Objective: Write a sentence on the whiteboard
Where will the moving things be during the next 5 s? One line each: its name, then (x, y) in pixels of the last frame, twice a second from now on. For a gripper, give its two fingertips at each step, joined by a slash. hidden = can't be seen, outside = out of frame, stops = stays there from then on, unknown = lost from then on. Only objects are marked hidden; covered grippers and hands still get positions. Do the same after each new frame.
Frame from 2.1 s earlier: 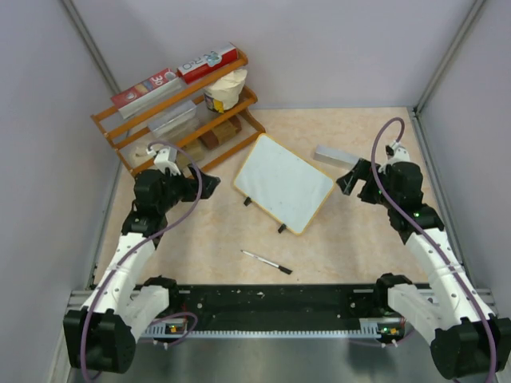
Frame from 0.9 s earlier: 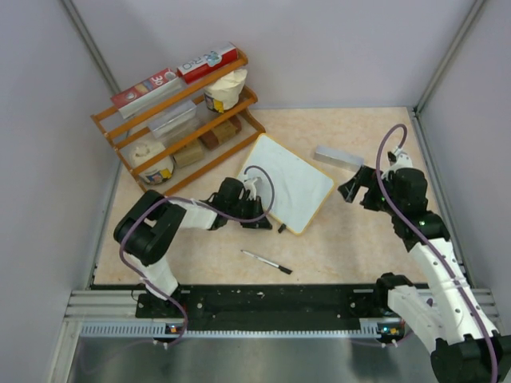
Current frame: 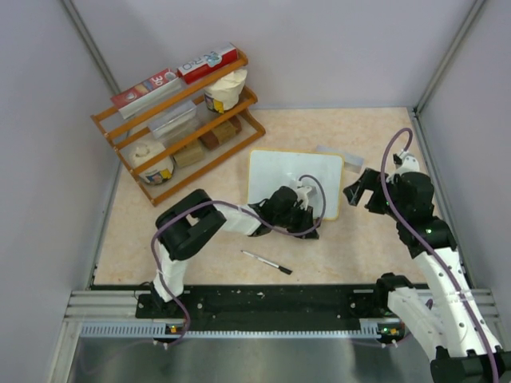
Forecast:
white marker with black cap: (267, 263) (267, 263) (267, 263) (267, 263) (267, 263) (267, 261) (267, 259) (269, 220) (276, 203) (281, 201) (287, 192)
robot's left gripper: (316, 235)/(318, 236) (270, 215)/(288, 224) (237, 227)/(257, 232) (242, 225)/(261, 236) (263, 238)/(275, 260) (256, 251)/(263, 267) (263, 260)/(263, 260) (267, 220)/(267, 220) (275, 207)/(275, 207) (277, 206)/(279, 210) (277, 204)/(282, 216)
robot's right gripper: (346, 189)/(371, 195) (323, 205)/(339, 205) (309, 219)/(309, 219) (318, 223)/(318, 223) (314, 216)/(314, 216) (323, 207)/(324, 207) (325, 203)/(333, 204) (312, 200)/(332, 198) (280, 194)/(286, 187) (278, 190)/(278, 190) (286, 180)/(287, 180)

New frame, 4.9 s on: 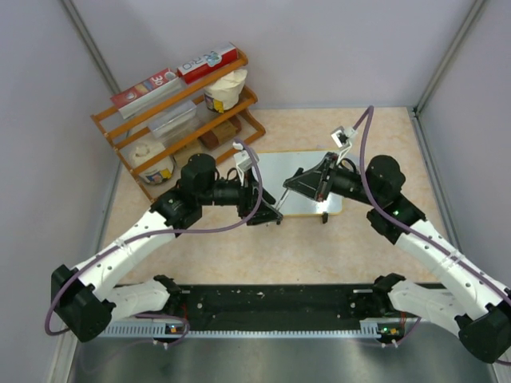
white marker with black cap: (287, 194) (288, 188) (288, 187) (290, 194) (290, 194) (289, 192) (289, 194) (290, 199) (290, 200) (292, 200) (297, 201)
robot's left gripper: (276, 201)/(282, 215) (280, 212)/(280, 212) (275, 210)/(275, 210) (275, 219)/(275, 219) (275, 219)/(275, 219) (276, 220)/(276, 220) (275, 219)/(275, 220) (273, 225)/(273, 225) (273, 227)/(273, 227) (273, 228)/(273, 228) (265, 203)/(272, 223)
robot's right gripper: (285, 182)/(285, 182) (285, 182)/(294, 176) (285, 200)/(291, 184) (282, 202)/(282, 195) (280, 205)/(279, 201) (278, 203)/(278, 201) (285, 210)/(284, 193) (282, 207)/(283, 192) (280, 207)/(280, 201) (281, 205)/(281, 204) (286, 200)/(286, 198)

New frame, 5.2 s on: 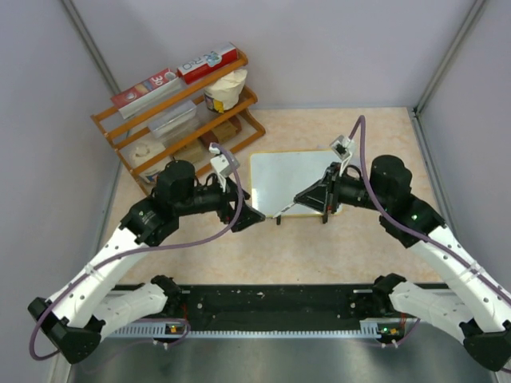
white marker with black cap: (299, 201) (317, 218) (325, 229) (325, 224) (319, 210) (312, 196) (313, 197) stops
robot's left gripper: (250, 196)/(264, 216) (236, 227)/(253, 236) (236, 226)/(254, 233) (235, 222)/(255, 228) (226, 204)/(244, 206) (225, 196)/(237, 197) (239, 180)/(249, 181) (255, 180)/(262, 181) (266, 188)/(266, 188) (265, 192)/(265, 192) (273, 200)/(273, 200)
robot's right gripper: (295, 198)/(296, 196) (315, 217)/(317, 216) (322, 226)/(323, 225) (324, 220)/(325, 220) (312, 212)/(313, 211) (312, 192)/(313, 192) (313, 193)/(314, 192) stops

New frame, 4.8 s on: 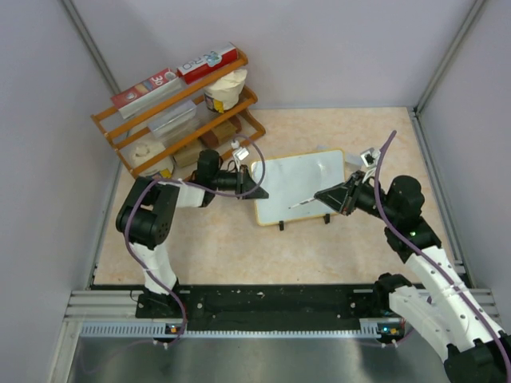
yellow-framed whiteboard: (299, 188) (300, 190) (298, 191) (296, 193) (295, 193) (295, 193) (295, 193) (296, 192) (300, 195) (304, 200) (307, 209)
robot's left gripper: (268, 196)/(268, 196) (271, 203)/(271, 204) (266, 207)/(266, 207) (262, 215)/(263, 216) (250, 209)/(256, 214) (246, 184)/(251, 187) (252, 179)/(254, 180) (254, 179)/(254, 179) (251, 182)/(251, 182) (260, 185)/(260, 185) (262, 193)/(262, 193)

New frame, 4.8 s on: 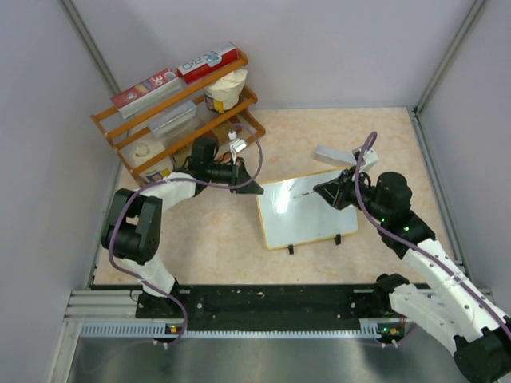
white marker with black cap: (315, 191) (315, 191) (313, 192) (305, 194) (306, 186) (306, 184) (302, 185) (299, 186) stops
robot's right gripper: (315, 186)/(317, 186) (315, 186)/(317, 185) (312, 188)/(314, 187) (303, 190)/(305, 189) (304, 179)/(306, 178) (303, 181)/(305, 180) (301, 181)/(302, 180) (296, 182)/(297, 181) stops

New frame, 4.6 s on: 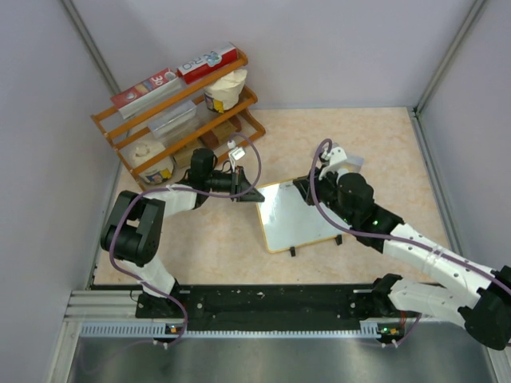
white marker with black cap: (299, 184) (296, 187) (293, 190) (295, 195) (298, 194) (299, 193) (300, 194) (301, 196) (303, 194) (305, 192) (305, 190)
robot's right gripper: (295, 180)/(297, 179) (293, 181)/(295, 180) (289, 185)/(291, 184) (290, 191)/(292, 190) (295, 189)/(297, 188) (296, 188)/(298, 187) (297, 189)/(298, 189) (297, 191)/(299, 191) (302, 188)/(303, 188) stops

